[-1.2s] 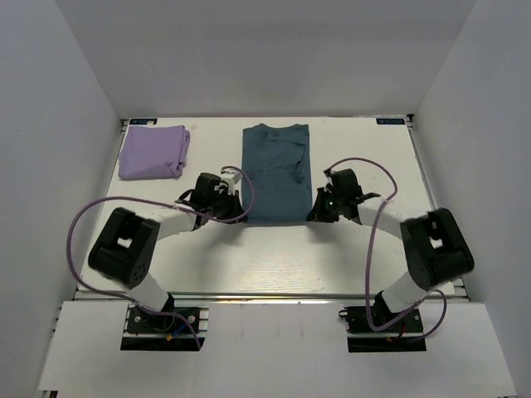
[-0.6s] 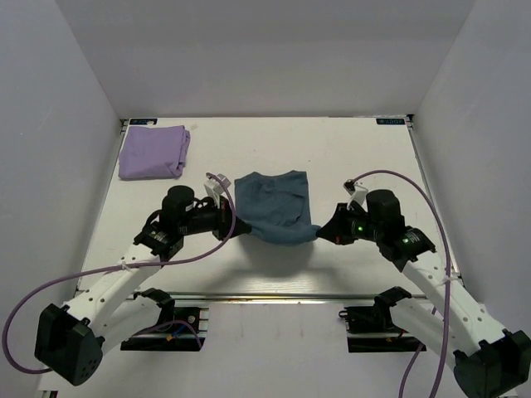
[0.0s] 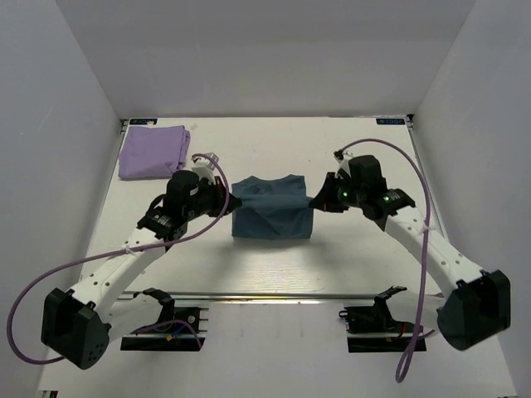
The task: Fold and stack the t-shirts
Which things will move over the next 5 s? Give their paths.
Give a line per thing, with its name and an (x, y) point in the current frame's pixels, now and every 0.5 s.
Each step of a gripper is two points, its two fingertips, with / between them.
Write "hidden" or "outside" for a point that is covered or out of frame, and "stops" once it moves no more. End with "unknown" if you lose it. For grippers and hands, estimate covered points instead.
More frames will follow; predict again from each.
dark blue t-shirt: (272, 208) (270, 203) (269, 200) (268, 198) (268, 198) (267, 197) (267, 195) (267, 195) (267, 195) (266, 192) (229, 175)
robot's left gripper: (240, 201)/(240, 201) (239, 178)/(239, 178) (237, 174)/(237, 174) (222, 171)/(244, 166) (241, 167)/(260, 165) (248, 179)/(264, 176) (241, 171)/(258, 168) (223, 189)/(244, 187) (230, 198)/(246, 197) (242, 193)/(242, 193) (209, 163)/(211, 163)
robot's right gripper: (311, 204)/(311, 204) (305, 178)/(305, 178) (301, 173)/(301, 173) (291, 161)/(309, 167) (289, 165)/(305, 170) (278, 168)/(292, 174) (282, 166)/(297, 172) (305, 186)/(324, 190) (316, 192)/(336, 196) (336, 191)/(360, 197) (350, 192)/(375, 200)

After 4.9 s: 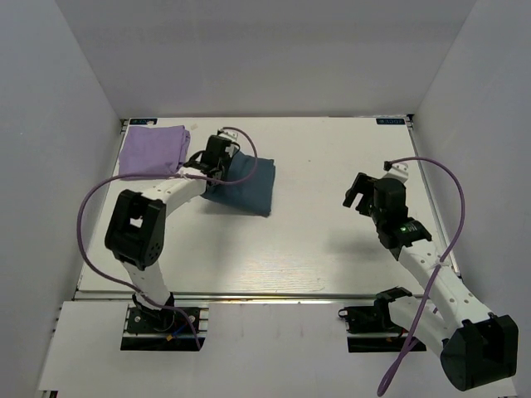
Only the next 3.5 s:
dark blue t-shirt: (240, 182) (196, 153) (174, 132) (164, 133) (157, 147) (154, 151) (154, 152) (148, 154)
robot's left gripper: (216, 173)/(218, 173) (180, 138)/(181, 139) (162, 115)/(164, 116) (151, 120)/(153, 120) (136, 136)/(137, 136) (119, 133)/(140, 132) (123, 131)/(149, 129) (194, 152)/(219, 152)
robot's right gripper: (348, 192)/(374, 200) (352, 195)/(378, 203) (352, 196)/(378, 204) (352, 197)/(377, 205) (351, 199)/(377, 207) (351, 200)/(376, 208) (349, 201)/(374, 208) (342, 201)/(366, 207)

